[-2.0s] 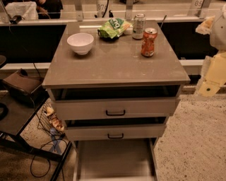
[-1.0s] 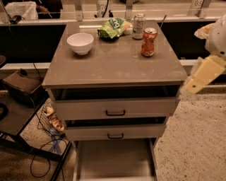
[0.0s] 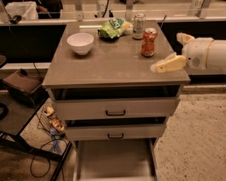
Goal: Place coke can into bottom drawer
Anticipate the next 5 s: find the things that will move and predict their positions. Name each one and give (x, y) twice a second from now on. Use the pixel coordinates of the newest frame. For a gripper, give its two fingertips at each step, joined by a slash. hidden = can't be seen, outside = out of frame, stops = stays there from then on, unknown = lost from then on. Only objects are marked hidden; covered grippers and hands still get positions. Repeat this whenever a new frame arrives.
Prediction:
red coke can: (149, 42) (149, 42) (149, 42) (149, 42) (149, 42) (149, 40) (149, 40) (148, 39) (158, 37) (181, 64) (205, 91)
robot gripper: (152, 69)/(178, 36) (148, 66)/(175, 35) (144, 63)/(172, 34) (140, 55)/(167, 34) (139, 48)/(161, 33) (138, 41)/(155, 31) (138, 37)/(152, 30) (139, 37)/(152, 30) (148, 35)/(162, 27) (172, 62)/(186, 53) (195, 89)/(210, 80)

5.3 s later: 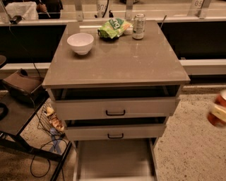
red coke can: (220, 109) hidden (224, 139) (203, 155) (184, 165) (176, 167) (164, 164) (150, 157) (136, 151) (124, 154) (117, 156)
robot gripper: (211, 107)/(225, 97) outside (221, 132)/(225, 120) (194, 156)/(204, 141) (175, 170)/(183, 153) (167, 172)/(174, 156) (156, 169)/(162, 154) (143, 163)/(148, 149) (130, 157)/(135, 144) (118, 161)/(122, 147) (112, 163)/(115, 149)

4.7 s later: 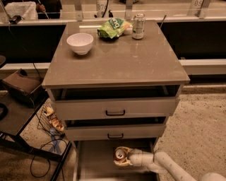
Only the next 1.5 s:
red coke can: (120, 155) (116, 157) (111, 160) (108, 161)
robot gripper: (114, 162)/(118, 148) (111, 164)/(114, 150) (105, 167)/(108, 153) (102, 167)/(105, 154)

